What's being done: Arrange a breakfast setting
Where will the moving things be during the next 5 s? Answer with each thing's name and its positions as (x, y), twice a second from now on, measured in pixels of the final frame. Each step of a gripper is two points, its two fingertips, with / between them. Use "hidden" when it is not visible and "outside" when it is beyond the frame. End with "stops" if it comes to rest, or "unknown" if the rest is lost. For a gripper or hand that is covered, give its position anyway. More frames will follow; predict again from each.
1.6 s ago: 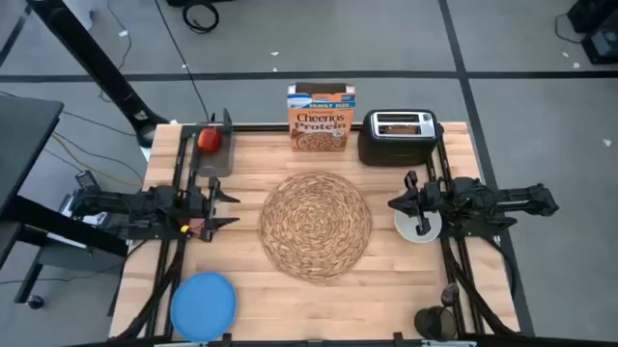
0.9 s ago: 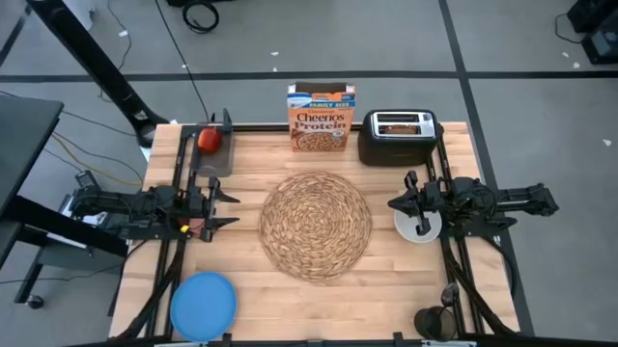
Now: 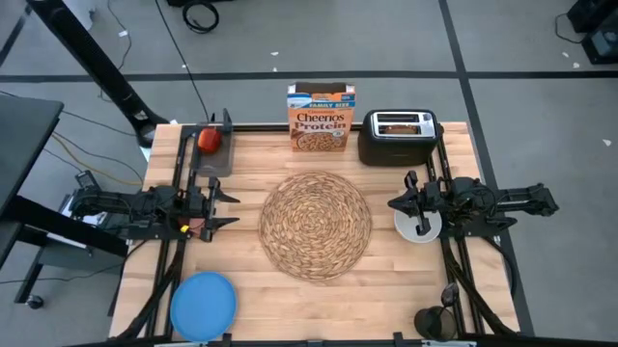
blue plate: (204, 307) (204, 307) (204, 307) (204, 307) (204, 307) (204, 307) (204, 307) (204, 307) (203, 306) (210, 305) (250, 299)
robot's left gripper: (242, 203)/(240, 219) (242, 203)/(240, 219) (242, 203)/(240, 219) (237, 197)/(234, 213) (186, 171)/(173, 186) (258, 204)/(250, 219) (232, 274)/(241, 286) (226, 312)/(239, 322) (221, 321)/(231, 327) (224, 330)/(224, 331) (251, 340)/(251, 341)
robot's right gripper: (387, 203)/(387, 202) (387, 203)/(387, 202) (387, 203)/(387, 202) (387, 203)/(387, 202) (387, 203)/(387, 202) (387, 203)/(387, 202) (387, 203)/(387, 202) (387, 203)/(387, 202) (387, 203)/(387, 202) (387, 203)/(387, 202) (390, 191)/(390, 190)

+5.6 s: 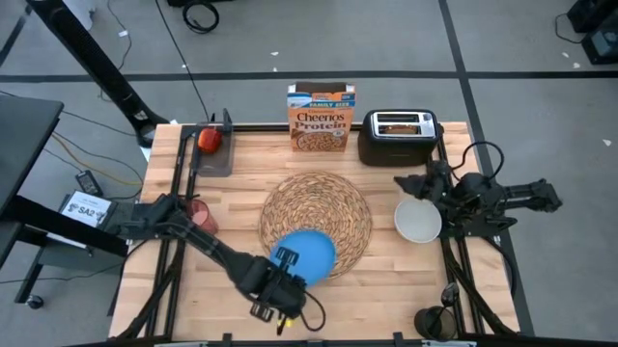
blue plate: (303, 257) (298, 246) stops
white bowl: (418, 221) (418, 221) (418, 221) (418, 221) (417, 221) (389, 212) (347, 201) (324, 199) stops
robot's left gripper: (284, 283)/(284, 284) (279, 269)/(279, 270) (274, 266)/(273, 268) (264, 256)/(260, 267) (263, 240)/(264, 252) (249, 243)/(249, 256) (260, 213)/(263, 225) (263, 199)/(267, 211) (264, 196)/(268, 207) (262, 194)/(265, 205) (264, 199)/(266, 211)
robot's right gripper: (392, 179)/(392, 179) (379, 224)/(380, 223) (393, 237)/(400, 232) (398, 228)/(408, 221) (394, 235)/(402, 230) (394, 232)/(394, 232) (351, 223)/(351, 223) (335, 218)/(335, 218) (338, 220)/(335, 217) (336, 218)/(331, 211) (332, 223)/(328, 216)

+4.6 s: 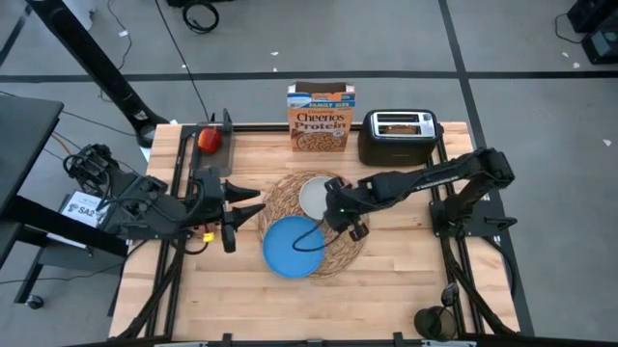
robot's left gripper: (262, 193)/(266, 205) (264, 199)/(266, 211) (263, 199)/(265, 211) (257, 202)/(259, 215) (257, 202)/(258, 216) (253, 219)/(252, 234) (253, 218)/(252, 232) (256, 210)/(256, 225) (255, 211)/(255, 225) (254, 235)/(251, 251) (254, 260)/(249, 275)
robot's right gripper: (333, 217)/(329, 209) (332, 224)/(329, 217) (331, 219)/(331, 218) (334, 228)/(333, 225) (335, 231)/(333, 220) (333, 229)/(331, 219) (334, 230)/(332, 225) (333, 229)/(332, 227) (339, 229)/(338, 218) (418, 293)/(418, 279) (453, 306)/(447, 292)

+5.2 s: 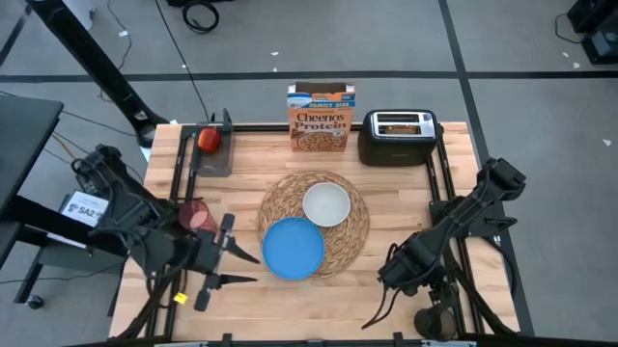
metal spoon: (442, 306) (442, 306) (444, 305) (453, 299) (447, 279) (360, 249) (321, 246) (313, 242) (309, 235) (301, 222) (292, 207)
robot's left gripper: (261, 265)/(257, 281) (272, 255)/(269, 270) (275, 243)/(274, 258) (283, 221)/(283, 238) (292, 235)/(289, 254) (303, 235)/(302, 241) (327, 207)/(325, 209) (335, 213)/(333, 215) (333, 211)/(333, 211) (308, 160)/(308, 160) (289, 157)/(289, 157)
robot's right gripper: (451, 302)/(445, 289) (457, 305)/(453, 296) (461, 305)/(461, 304) (478, 295)/(478, 295) (455, 285)/(455, 285) (376, 231)/(376, 230) (343, 223)/(343, 223) (337, 218)/(336, 218) (333, 217)/(332, 217) (335, 224)/(336, 211) (303, 235)/(307, 226)

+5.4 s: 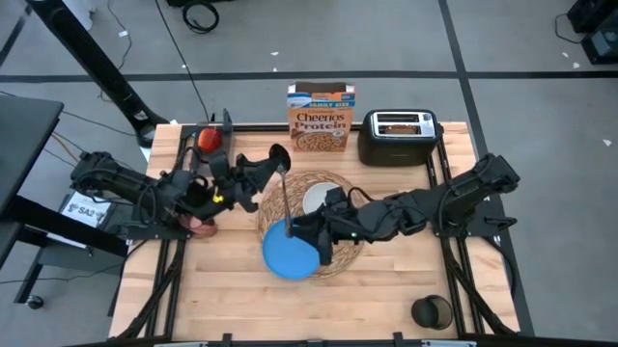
metal spoon: (285, 195) (285, 191) (286, 193) (340, 222) (363, 231) (360, 226) stops
robot's left gripper: (280, 159)/(280, 159) (280, 154)/(280, 154) (279, 157)/(280, 160) (248, 184)/(249, 199) (243, 214)/(241, 231) (240, 222)/(235, 240) (243, 212)/(241, 230) (241, 201)/(239, 218) (241, 189)/(242, 204) stops
robot's right gripper: (288, 230)/(291, 222) (278, 227)/(280, 223) (283, 227)/(283, 227) (342, 267)/(342, 267) (367, 273)/(367, 273) (353, 245)/(353, 245) (347, 251)/(348, 252) (350, 250)/(355, 252) (354, 231)/(361, 229) (350, 225)/(356, 223) (354, 223)/(358, 222)

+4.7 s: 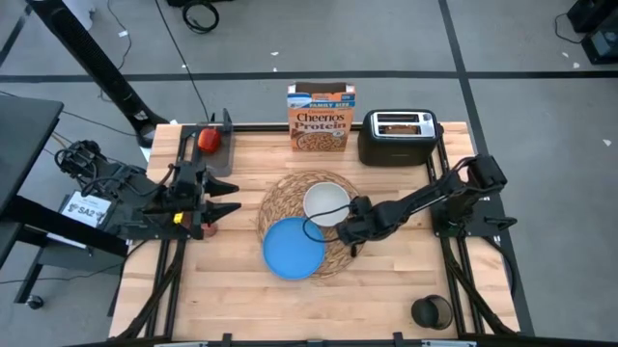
Cheerios cereal box: (321, 117) (321, 117) (321, 117) (319, 117) (316, 117) (305, 121) (304, 123) (295, 129) (293, 132) (301, 127) (325, 136)
robot's left gripper: (241, 189)/(241, 205) (241, 189)/(241, 204) (241, 185)/(242, 200) (259, 168)/(263, 183) (272, 157)/(277, 170) (268, 149)/(275, 161) (269, 145)/(276, 157) (259, 142)/(269, 151) (239, 144)/(253, 158) (254, 129)/(263, 148) (285, 136)/(289, 158)
robot's right gripper: (353, 224)/(358, 222) (353, 224)/(359, 222) (355, 175)/(363, 166) (358, 113)/(369, 93) (347, 115)/(349, 96) (333, 114)/(334, 94) (326, 116)/(323, 98) (313, 126)/(310, 113) (306, 126)/(305, 118) (321, 117)/(319, 109) (348, 125)/(344, 116)

